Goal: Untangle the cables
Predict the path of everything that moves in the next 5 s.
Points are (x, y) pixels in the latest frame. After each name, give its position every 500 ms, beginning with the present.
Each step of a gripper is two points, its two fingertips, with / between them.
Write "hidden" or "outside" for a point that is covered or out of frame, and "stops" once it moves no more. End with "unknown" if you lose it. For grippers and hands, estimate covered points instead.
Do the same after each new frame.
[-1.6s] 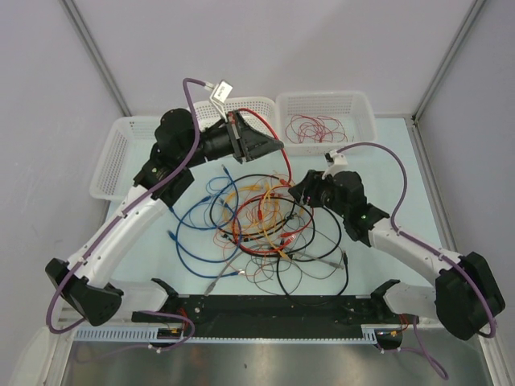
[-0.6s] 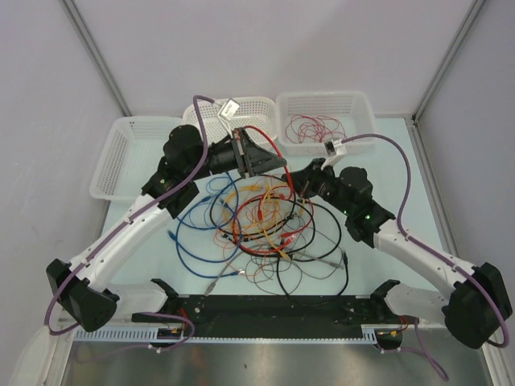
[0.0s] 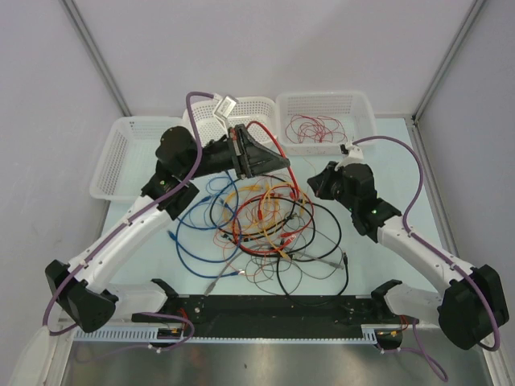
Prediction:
short red cable: (275, 150) (255, 126) (235, 102) (247, 90) (259, 78) (270, 66) (306, 84) (305, 100) (307, 84) (314, 110) (313, 116)
thin yellow wire: (276, 198) (280, 202) (283, 206) (284, 206) (284, 206) (285, 207) (286, 207) (288, 208) (289, 208) (288, 207) (286, 204)
robot's left gripper: (289, 162)/(289, 162) (250, 106)/(250, 106) (236, 82)/(236, 82) (242, 84)/(242, 84) (242, 86)/(242, 86) (266, 65)/(266, 65) (315, 80)/(315, 80) (305, 90)/(318, 78) (312, 66)/(324, 56) (314, 99)/(325, 85) (312, 106)/(325, 92)
robot's right gripper: (309, 180)/(309, 180) (319, 205)/(319, 205) (326, 222)/(326, 222) (326, 227)/(326, 227) (325, 227)/(325, 227) (327, 224)/(327, 224) (332, 225)/(332, 225) (335, 225)/(335, 225) (337, 226)/(337, 226) (333, 226)/(334, 226) (325, 211)/(351, 216)

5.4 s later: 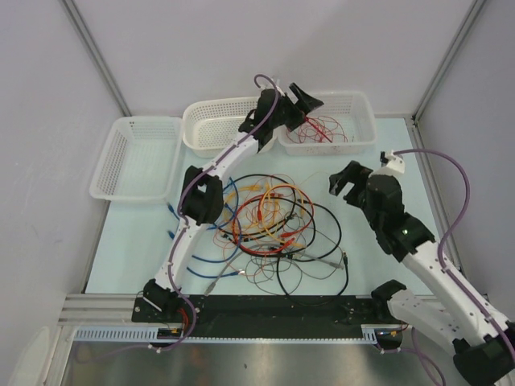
yellow network cable: (279, 214) (279, 214) (279, 214) (279, 214) (279, 214) (279, 214) (279, 214) (279, 213) (278, 208) (274, 194) (272, 193)
thin yellow wire: (282, 201) (280, 200) (280, 200) (280, 200) (280, 200) (280, 200) (280, 200) (280, 200) (277, 199) (272, 198) (269, 199)
robot's left gripper: (308, 119)/(321, 104) (304, 126)/(319, 111) (301, 115)/(316, 100) (282, 119)/(302, 107) (236, 183)/(262, 177) (216, 216)/(239, 206) (248, 223)/(266, 222) (260, 226)/(268, 226) (264, 212)/(264, 212) (256, 189)/(256, 189) (259, 196)/(259, 196)
robot's right gripper: (332, 177)/(357, 186) (322, 144)/(327, 149) (307, 135)/(315, 146) (317, 116)/(326, 128) (302, 146)/(323, 153) (302, 204)/(323, 206) (304, 212)/(325, 213) (306, 215)/(327, 216) (315, 210)/(335, 211) (317, 201)/(333, 200) (284, 195)/(294, 193)

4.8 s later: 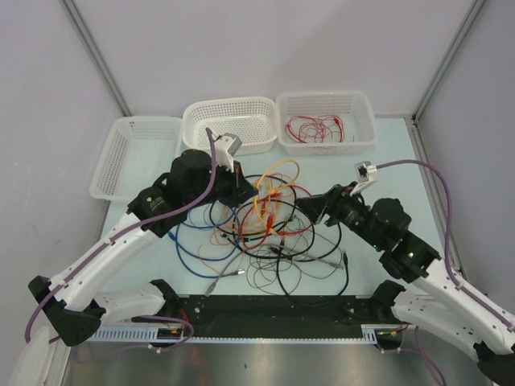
yellow network cable: (272, 189) (273, 197) (275, 203) (294, 184) (329, 177) (314, 189) (302, 191) (277, 156) (245, 107) (233, 130) (233, 131)
robot's left gripper: (257, 191)/(257, 191) (262, 198)/(262, 198) (262, 203)/(262, 203) (257, 198)/(264, 201) (258, 195)/(268, 200) (285, 192)/(293, 199) (293, 193)/(293, 193) (246, 147)/(246, 147) (235, 99)/(235, 99) (219, 102)/(230, 82) (255, 128)/(281, 123)
robot's right gripper: (296, 200)/(309, 197) (274, 183)/(282, 182) (270, 179)/(274, 179) (298, 165)/(298, 165) (319, 164)/(319, 164) (297, 180)/(297, 180) (284, 184)/(296, 184) (314, 180)/(335, 182) (315, 187)/(337, 191) (321, 188)/(344, 193) (318, 196)/(340, 202)

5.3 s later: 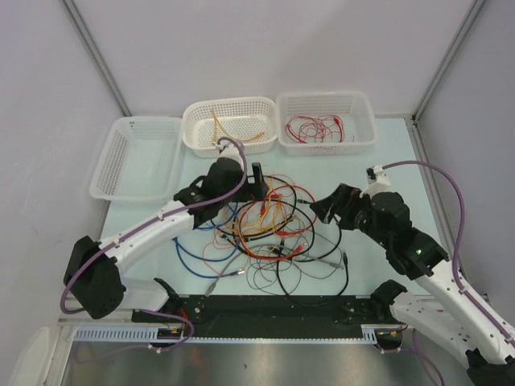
yellow network cable: (249, 211) (249, 211) (250, 211) (251, 211) (253, 211) (256, 215) (256, 214) (258, 212) (259, 199) (261, 186) (267, 182)
long red cable: (274, 224) (274, 224) (274, 224) (275, 223) (276, 219) (277, 217) (277, 217) (277, 217) (273, 214) (269, 211) (266, 210)
robot's left gripper: (242, 187)/(267, 187) (223, 203)/(248, 203) (240, 221)/(259, 224) (246, 227)/(264, 230) (258, 227)/(258, 227) (266, 217)/(282, 222) (251, 215)/(265, 219) (252, 211)/(264, 215) (260, 217)/(260, 217) (264, 180)/(264, 180) (276, 185)/(276, 185)
robot's right gripper: (312, 204)/(334, 208) (309, 210)/(331, 214) (310, 211)/(332, 215) (311, 213)/(334, 217) (313, 213)/(335, 218) (314, 213)/(336, 217) (314, 214)/(336, 218) (316, 215)/(339, 219) (317, 215)/(340, 220) (317, 213)/(338, 217) (314, 207)/(333, 208)

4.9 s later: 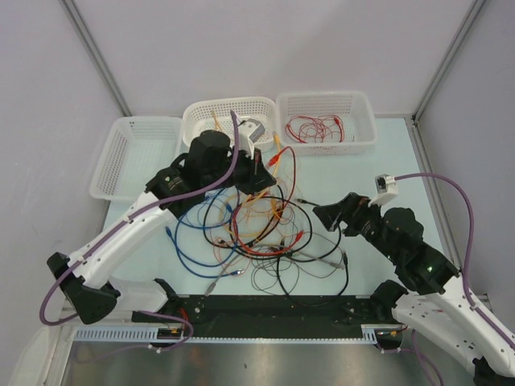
yellow network cable: (265, 179) (277, 198) (281, 202) (283, 197) (294, 193) (290, 194) (281, 187) (262, 164) (244, 135) (230, 116) (230, 128)
robot's left gripper: (275, 181)/(275, 181) (285, 202)/(285, 202) (289, 204)/(289, 204) (279, 203)/(290, 212) (261, 209)/(277, 221) (269, 197)/(284, 215) (283, 214)/(283, 214) (249, 152)/(249, 152) (237, 103)/(237, 103) (232, 107)/(238, 99) (218, 103)/(234, 86)
robot's right gripper: (314, 208)/(334, 210) (293, 196)/(308, 195) (288, 191)/(300, 191) (289, 184)/(289, 184) (302, 177)/(302, 177) (294, 182)/(294, 182) (291, 179)/(296, 187) (316, 179)/(329, 187) (318, 187)/(336, 193) (319, 187)/(340, 193) (320, 190)/(341, 195)

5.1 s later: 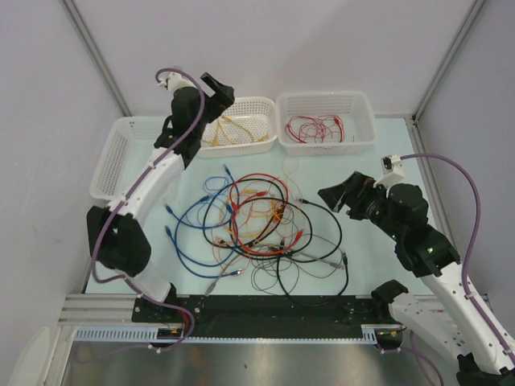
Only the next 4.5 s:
thin yellow wire: (270, 204) (270, 204) (270, 204) (269, 204) (264, 200) (257, 196) (260, 206) (264, 211) (268, 213) (278, 217)
thin orange wire: (254, 225) (254, 225) (254, 225) (254, 225) (252, 219) (249, 214) (252, 218) (254, 223) (255, 226) (261, 230)
robot's left gripper: (213, 106)/(232, 90) (241, 184)/(262, 184) (263, 207)/(282, 204) (276, 210)/(276, 210) (268, 166)/(268, 166) (257, 161)/(257, 161) (270, 177)/(270, 177) (280, 186)/(280, 186) (262, 182)/(281, 184) (253, 192)/(276, 198)
robot's right gripper: (321, 191)/(342, 196) (320, 199)/(342, 206) (320, 204)/(342, 212) (321, 204)/(344, 212) (321, 204)/(343, 211) (297, 204)/(314, 203) (267, 214)/(281, 208) (264, 206)/(272, 203) (286, 205)/(286, 205) (297, 203)/(297, 203)

